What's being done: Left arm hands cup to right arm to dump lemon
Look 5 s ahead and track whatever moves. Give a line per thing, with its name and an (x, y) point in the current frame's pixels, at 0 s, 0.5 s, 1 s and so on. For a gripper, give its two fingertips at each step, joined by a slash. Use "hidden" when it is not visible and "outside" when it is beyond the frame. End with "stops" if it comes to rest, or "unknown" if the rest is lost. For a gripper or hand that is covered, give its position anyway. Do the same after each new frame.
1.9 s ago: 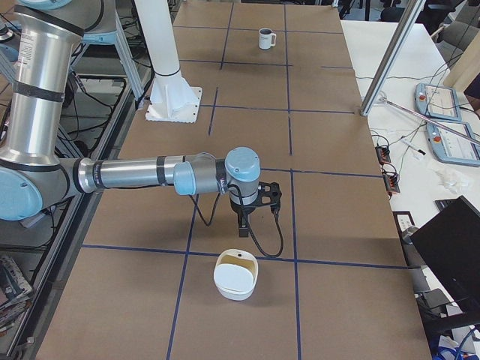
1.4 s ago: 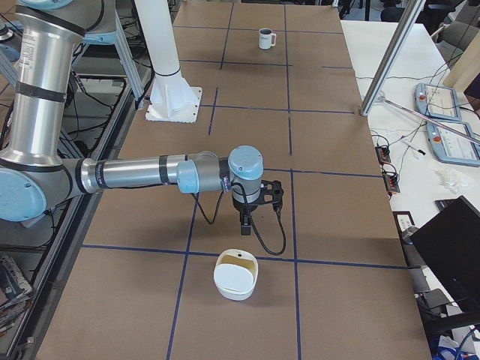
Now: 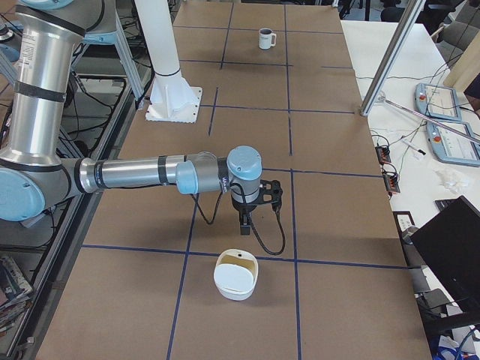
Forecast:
white mug: (266, 39) (266, 39) (267, 39) (270, 39) (273, 40) (277, 41) (283, 48) (278, 55) (273, 63) (267, 67) (260, 69)
robot's left gripper: outside/(259, 2) (268, 15)/(267, 21) (266, 29)/(266, 35) (265, 31)/(264, 36) (267, 35)/(267, 35) (277, 38)/(277, 38) (280, 47)/(281, 47) (278, 53)/(279, 54) (271, 57)/(271, 58) (259, 63)/(259, 63) (253, 64)/(254, 64)
robot's right gripper: (245, 206)/(245, 230) (246, 200)/(248, 224) (245, 198)/(249, 221) (244, 196)/(248, 220) (245, 185)/(250, 207) (258, 152)/(266, 170) (260, 110)/(267, 125) (245, 82)/(252, 95) (242, 70)/(249, 81) (246, 69)/(252, 79) (246, 71)/(252, 81)

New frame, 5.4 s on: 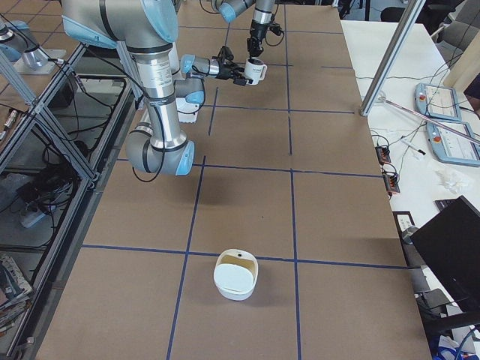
white mug: (255, 71) (253, 71) (252, 71) (250, 74) (249, 87) (247, 99) (245, 121) (242, 156) (240, 188) (239, 201) (237, 220)
yellow-green lemon: hidden hidden hidden hidden hidden hidden hidden (241, 157) (238, 186) (236, 199) hidden
robot's left gripper: (250, 65)/(251, 65) (248, 65)/(249, 66) (246, 66)/(246, 66) (244, 65)/(246, 67) (241, 53)/(247, 59) (245, 47)/(252, 53) stops
robot's right gripper: (246, 72)/(252, 82) (246, 73)/(252, 83) (246, 74)/(252, 84) (247, 76)/(253, 84) (245, 79)/(250, 86) (245, 95)/(251, 107) (246, 121)/(250, 139) (245, 147)/(249, 168) (243, 174)/(247, 195) (242, 188)/(245, 210) (240, 204)/(241, 223)

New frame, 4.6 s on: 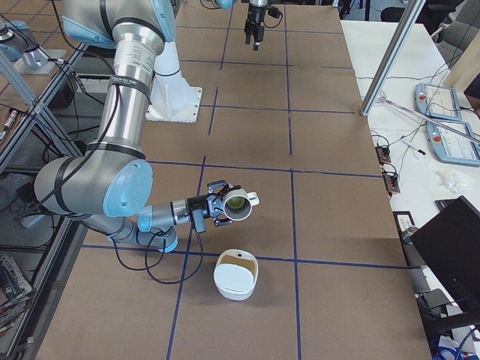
white mug: (239, 204) (236, 224) (236, 231) (236, 238) (235, 243) (235, 245) (235, 244) (235, 235) (235, 226) (236, 214) (246, 170)
robot's right gripper: (241, 191)/(244, 213) (239, 207)/(241, 225) (240, 220)/(240, 232) (241, 228)/(239, 232) (242, 233)/(239, 231) (242, 239)/(239, 233) (242, 240)/(239, 231) (242, 240)/(239, 230) (242, 227)/(238, 225) (241, 202)/(238, 210) (243, 146)/(242, 163)

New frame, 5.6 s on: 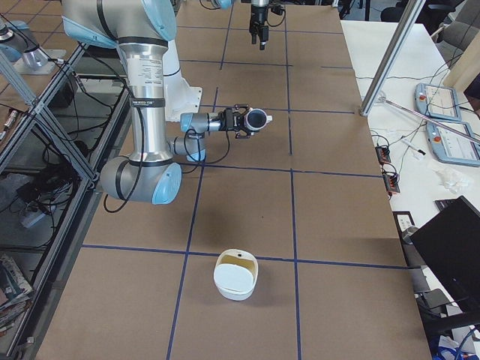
white mug: (257, 120) (268, 98) (274, 82) (272, 78) (269, 74) (270, 72) (272, 70) (273, 69) (272, 65) (269, 52) (266, 41)
robot's left gripper: (254, 46)/(262, 52) (256, 47)/(264, 52) (261, 51)/(269, 57) (266, 57)/(275, 65) (266, 59)/(274, 66) (266, 60)/(273, 67) (268, 63)/(270, 65) (267, 62)/(268, 62) (266, 57)/(267, 57) (267, 44)/(267, 44) (264, 35)/(264, 35)
robot's right gripper: (264, 107)/(264, 124) (275, 91)/(275, 104) (274, 84)/(274, 95) (268, 80)/(268, 90) (269, 77)/(270, 87) (273, 73)/(274, 83) (275, 73)/(275, 83) (272, 74)/(272, 85) (266, 85)/(267, 95) (273, 84)/(275, 95) (285, 102)/(289, 116)

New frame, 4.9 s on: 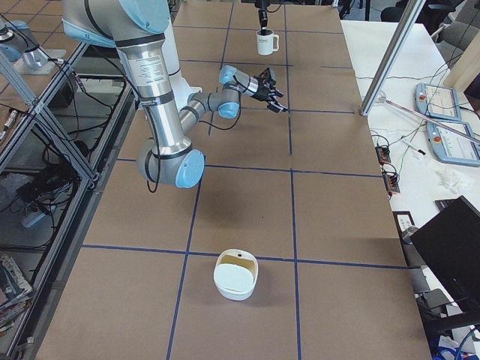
white mug: (266, 43) (264, 35) (262, 29) (262, 33) (265, 38) stops
robot's left gripper: (264, 36)/(264, 36) (265, 29)/(265, 29) (262, 23)/(262, 23) (262, 28)/(262, 28) (263, 31)/(263, 31) (262, 27)/(265, 32) (268, 13)/(269, 18) (266, 2)/(265, 6) outside outside outside
robot's right gripper: (282, 97)/(285, 110) (296, 120)/(301, 137) (296, 150)/(301, 170) (290, 162)/(296, 183) (290, 163)/(295, 184) (292, 163)/(295, 185) (287, 172)/(288, 197) (252, 201)/(251, 226) (239, 210)/(236, 235) (240, 208)/(238, 233) (244, 207)/(243, 232)

